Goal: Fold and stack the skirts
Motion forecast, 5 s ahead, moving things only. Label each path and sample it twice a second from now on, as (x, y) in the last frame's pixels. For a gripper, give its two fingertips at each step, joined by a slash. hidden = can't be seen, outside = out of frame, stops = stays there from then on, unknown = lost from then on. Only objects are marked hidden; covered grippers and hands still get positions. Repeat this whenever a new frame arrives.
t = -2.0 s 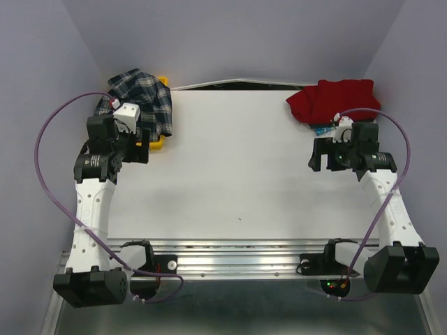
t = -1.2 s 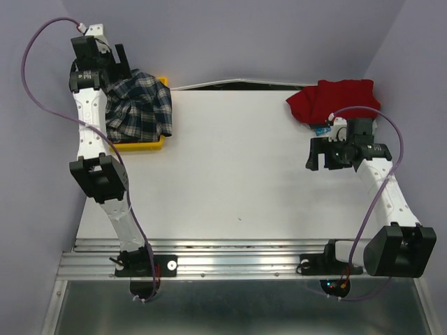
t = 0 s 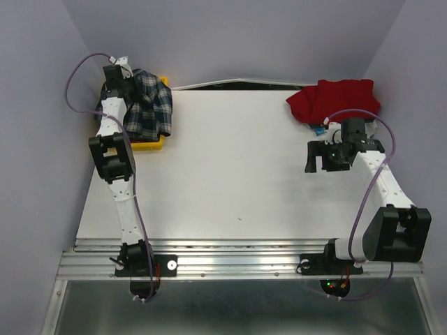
navy plaid skirt: (138, 107) (126, 89) (192, 153) (224, 179) (242, 172) (251, 166) (251, 166) (253, 166) (269, 152) (279, 148) (281, 147)
robot's left gripper: (141, 94)/(141, 94) (141, 45)/(141, 45) (226, 155)/(226, 155) (244, 201)/(244, 201) (272, 137)/(282, 156) (209, 142)/(217, 166) (206, 160)/(211, 182) (198, 162)/(206, 182) (199, 162)/(203, 184) (205, 158)/(209, 182) (224, 161)/(228, 181)
robot's right gripper: (306, 171)/(328, 169) (306, 167)/(327, 166) (307, 156)/(328, 156) (303, 155)/(323, 155) (310, 142)/(331, 141) (296, 147)/(313, 135) (262, 141)/(270, 123) (261, 145)/(261, 145) (282, 112)/(282, 112) (286, 100)/(286, 99) (287, 97)/(287, 97)

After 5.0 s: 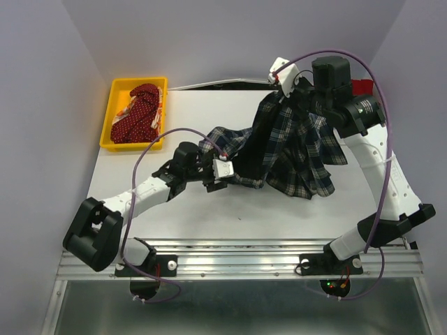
navy plaid skirt: (281, 147) (279, 136) (257, 127) (254, 163) (241, 193) (232, 197) (232, 197) (232, 197) (231, 192) (230, 188) (230, 184)
robot's left gripper: (224, 161)/(228, 181) (215, 145)/(215, 145) (187, 106)/(187, 106) (173, 141)/(173, 141) (180, 134)/(189, 141) (174, 124)/(189, 134) (190, 133)/(202, 140) (195, 138)/(208, 145) (199, 141)/(207, 148) (197, 140)/(197, 140) (185, 134)/(186, 134)
robot's right gripper: (287, 97)/(287, 97) (296, 78)/(296, 77) (310, 65)/(311, 65) (332, 105)/(332, 105) (279, 134)/(298, 125) (288, 132)/(301, 128) (273, 136)/(281, 134) (260, 141)/(268, 137) (263, 139)/(266, 138) (268, 138)/(268, 138) (272, 136)/(272, 136)

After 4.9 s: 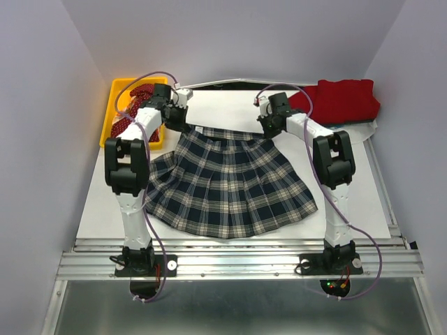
navy plaid skirt: (228, 184) (237, 184) (237, 184) (237, 184) (237, 184) (237, 184) (237, 184) (236, 184) (232, 180) (227, 176) (228, 180)
robot's left gripper: (185, 130)/(185, 130) (178, 124)/(189, 129) (212, 124)/(221, 134) (212, 130)/(218, 137) (214, 132)/(220, 138) (211, 133)/(211, 133) (204, 119)/(214, 127) (212, 141)/(216, 145) (211, 136)/(211, 136) (202, 128)/(203, 129) (189, 113)/(205, 121)
robot's right gripper: (270, 136)/(270, 136) (282, 137)/(282, 137) (279, 131)/(279, 131) (279, 133)/(279, 133) (280, 135)/(280, 135) (281, 137)/(281, 137) (281, 138)/(281, 138) (281, 139)/(281, 139) (283, 140)/(283, 140) (283, 138)/(283, 138) (278, 135)/(293, 130)

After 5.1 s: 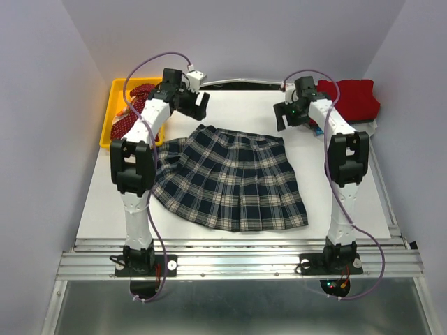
navy plaid skirt: (228, 180) (228, 180) (227, 172) (237, 117) (242, 133) (247, 164) (247, 166) (247, 169) (238, 170) (236, 170) (242, 173)
robot's left gripper: (189, 108)/(205, 116) (197, 126)/(210, 135) (205, 128)/(205, 128) (188, 79)/(188, 79) (177, 115)/(177, 115) (190, 112)/(193, 114) (172, 100)/(191, 105) (199, 162)/(206, 166) (209, 144)/(215, 146) (204, 116)/(220, 127) (197, 162)/(207, 170)
robot's right gripper: (279, 130)/(294, 125) (279, 140)/(290, 139) (281, 145)/(281, 145) (306, 87)/(306, 87) (320, 98)/(320, 98) (301, 107)/(305, 106) (303, 117)/(316, 113) (300, 175)/(303, 172) (276, 206)/(278, 203) (275, 148)/(280, 144) (286, 172)/(290, 169)

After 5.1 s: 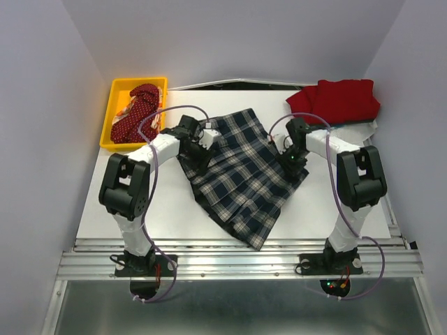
navy plaid skirt: (243, 174) (233, 186) (237, 199) (240, 208) (240, 208) (237, 196) (233, 179) (236, 152) (237, 177) stops
robot's left gripper: (198, 167)/(206, 173) (209, 155)/(215, 160) (205, 183)/(211, 191) (206, 118)/(218, 135) (206, 133)/(215, 144) (208, 146)/(208, 146) (203, 105)/(203, 105) (198, 93)/(198, 93) (201, 174)/(204, 180) (204, 153)/(213, 176) (219, 181)/(224, 201)
robot's right gripper: (288, 180)/(292, 177) (265, 226)/(267, 221) (274, 175)/(280, 168) (278, 153)/(286, 145) (280, 161)/(283, 158) (280, 162)/(280, 162) (278, 130)/(278, 130) (284, 113)/(285, 113) (279, 177)/(282, 171) (279, 158)/(287, 147) (282, 182)/(290, 170)

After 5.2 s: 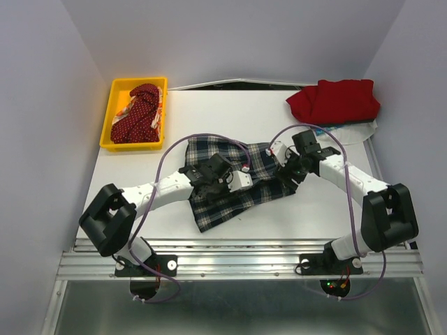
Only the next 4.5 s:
navy plaid skirt: (236, 180) (235, 179) (233, 179) (233, 184) (231, 187) (228, 190) (228, 187) (225, 174) (223, 166) (223, 166)
robot's left gripper: (217, 187)/(220, 197) (216, 185)/(220, 198) (207, 189)/(207, 189) (208, 184)/(208, 184) (204, 219)/(204, 227) (217, 171)/(224, 195) (230, 187)/(237, 200) (226, 162)/(235, 170) (253, 148)/(263, 165) (253, 158)/(260, 171)
robot's right gripper: (285, 185)/(293, 171) (285, 178)/(288, 169) (284, 162)/(284, 162) (284, 156)/(284, 156) (280, 191)/(280, 191) (279, 174)/(287, 157) (300, 167)/(315, 159) (295, 163)/(305, 163) (283, 159)/(290, 161) (279, 164)/(285, 166)

